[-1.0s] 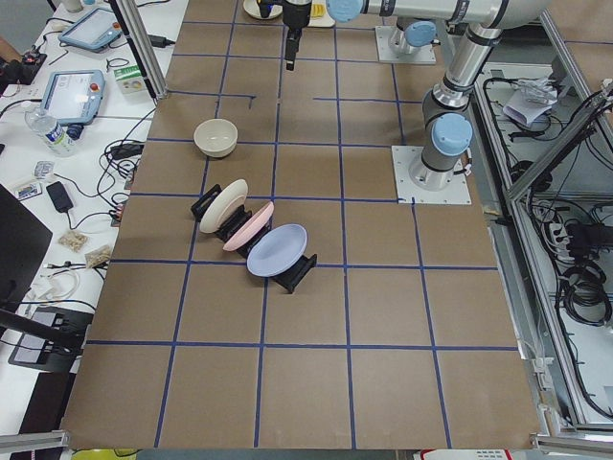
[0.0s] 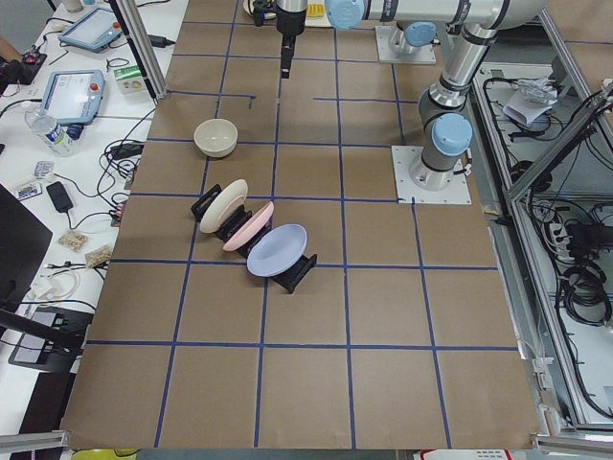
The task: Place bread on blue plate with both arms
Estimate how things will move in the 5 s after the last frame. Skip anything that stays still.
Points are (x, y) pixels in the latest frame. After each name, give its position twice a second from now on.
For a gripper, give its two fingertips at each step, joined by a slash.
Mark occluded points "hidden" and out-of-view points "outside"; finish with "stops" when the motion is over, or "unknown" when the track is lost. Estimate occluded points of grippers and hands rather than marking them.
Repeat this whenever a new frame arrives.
blue plate: (277, 250) (277, 250) (277, 250) (277, 250) (277, 250) (277, 250) (278, 251) (304, 227) (343, 179) (320, 133) (299, 92)
right gripper: (284, 79)/(285, 74) (293, 149)/(292, 143) (321, 233)/(315, 228) (318, 248)/(312, 243) (315, 263)/(308, 258) (313, 274)/(306, 269) (314, 272)/(308, 267) (333, 249)/(328, 245) (362, 209)/(357, 205) (333, 164)/(329, 160) (308, 124)/(305, 120)

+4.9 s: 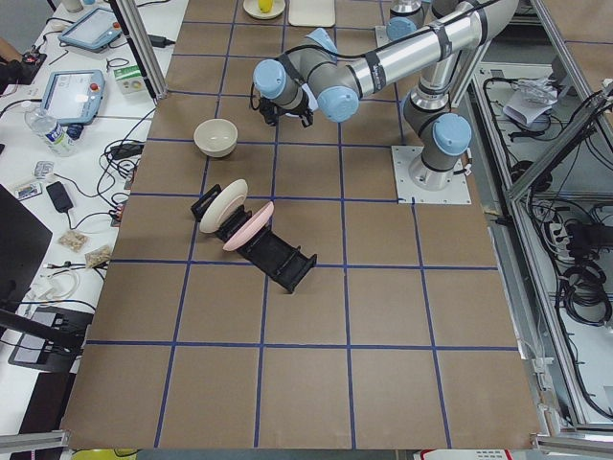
blue plate: (301, 93) (289, 87) (282, 84) (284, 87) (285, 90) stops
yellow ridged bread: hidden hidden hidden hidden hidden (285, 68) (286, 79) (286, 90) stops
right gripper: (308, 126)/(306, 122) (302, 113)/(300, 109) (296, 104)/(295, 100) (292, 104)/(290, 100) (287, 105)/(286, 100) (285, 102)/(285, 97) (295, 85)/(294, 80) (304, 68)/(304, 63) (301, 70)/(301, 65) (297, 73)/(297, 68) (293, 76)/(293, 71)
left gripper: outside outside outside outside outside (278, 71)/(278, 64) (279, 82)/(279, 75) (281, 92)/(281, 85) outside outside outside

